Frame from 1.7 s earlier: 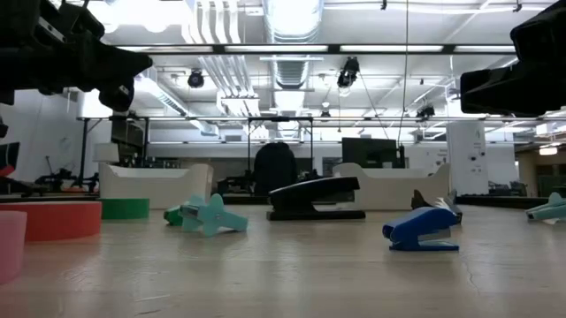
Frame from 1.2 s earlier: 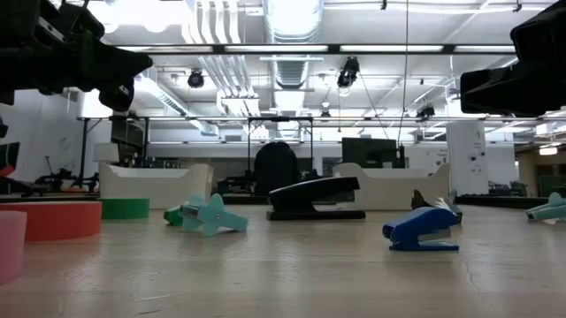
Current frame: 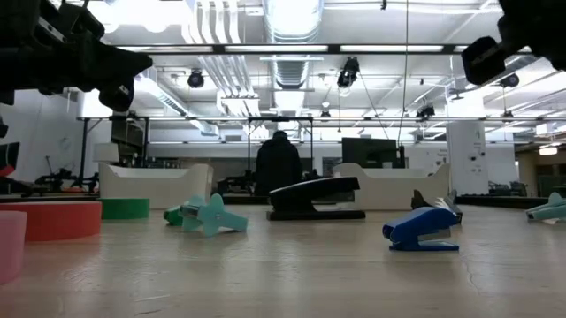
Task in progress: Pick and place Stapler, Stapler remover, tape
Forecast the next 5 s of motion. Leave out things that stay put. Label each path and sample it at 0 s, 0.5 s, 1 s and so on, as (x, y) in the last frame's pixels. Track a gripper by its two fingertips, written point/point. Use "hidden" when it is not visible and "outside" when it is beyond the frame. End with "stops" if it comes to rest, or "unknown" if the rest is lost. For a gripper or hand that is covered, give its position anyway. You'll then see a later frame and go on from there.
robot's right gripper: outside (476, 12)/(476, 12) (472, 7)/(451, 40) outside/(515, 98) outside outside outside outside outside outside outside

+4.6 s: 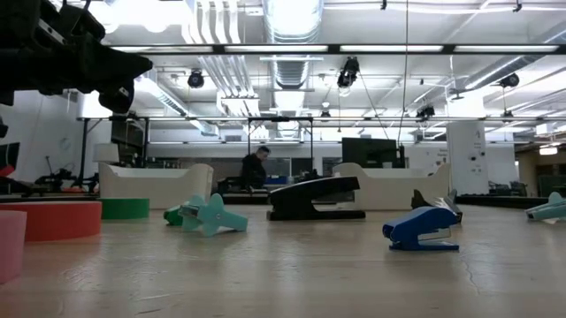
robot's right gripper: outside outside outside outside outside outside outside outside (540, 49)/(531, 62) (552, 120)/(548, 118) outside

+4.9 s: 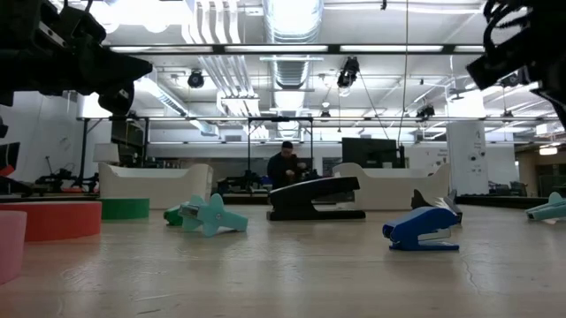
teal staple remover: (550, 208) (550, 208) (550, 208) (553, 208) (530, 196) (443, 159) (400, 149) (393, 158) hidden hidden hidden
robot's right gripper: outside outside outside outside (557, 190)/(557, 190) (452, 147)/(452, 147) (404, 142)/(404, 142) (401, 151)/(401, 151) (400, 172)/(400, 172) (410, 190)/(410, 190) (401, 183)/(405, 182)

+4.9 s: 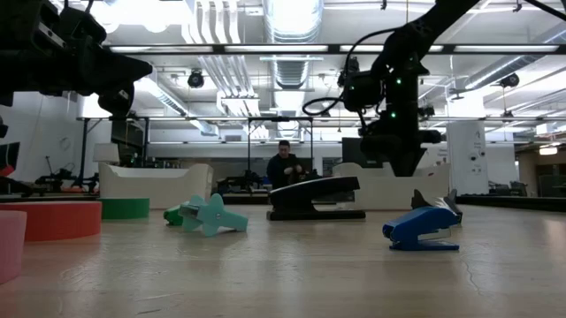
black staple remover: (436, 207) (436, 207) (436, 207) (436, 207) (436, 207) (437, 207) (439, 207) (436, 205) (417, 190) (402, 173) (387, 155)
robot's right gripper: (403, 185)/(405, 184) (390, 160)/(397, 159) (402, 139)/(409, 141) (436, 147)/(443, 147) (452, 177)/(459, 176) (462, 192)/(469, 191) (449, 197)/(456, 196) (452, 198)/(454, 198) (407, 162)/(407, 162) (376, 121)/(376, 121) (389, 141)/(389, 141)

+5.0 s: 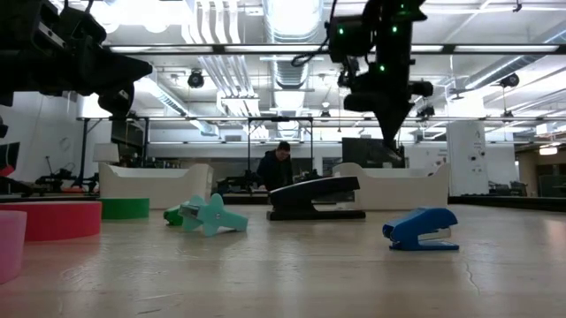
black staple remover: (387, 155) (388, 165) (388, 174) (390, 179) hidden hidden hidden hidden hidden hidden hidden
robot's right gripper: (389, 141)/(389, 141) (392, 160)/(392, 160) (393, 170)/(393, 170) (397, 176)/(397, 176) (388, 172)/(392, 171) (353, 151)/(358, 150) (262, 83)/(265, 87) (215, 136)/(216, 137) (211, 178)/(211, 178) (218, 195)/(218, 194) (225, 203)/(224, 200)

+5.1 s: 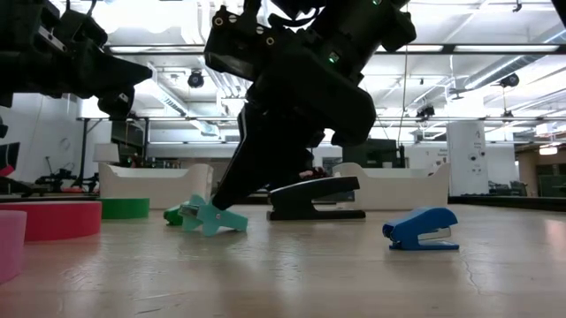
teal staple remover: (213, 216) (230, 218) (269, 191) (308, 165) (348, 138) (356, 148) (372, 165) hidden hidden hidden hidden
robot's right gripper: (224, 202)/(223, 200) (227, 201)/(227, 201) (247, 149)/(247, 149) (288, 120)/(288, 120) (342, 129)/(342, 129) (350, 141)/(350, 141) (367, 160)/(367, 160) (376, 173)/(376, 173) (374, 175)/(374, 175) (365, 161)/(369, 158) (353, 81)/(354, 81)

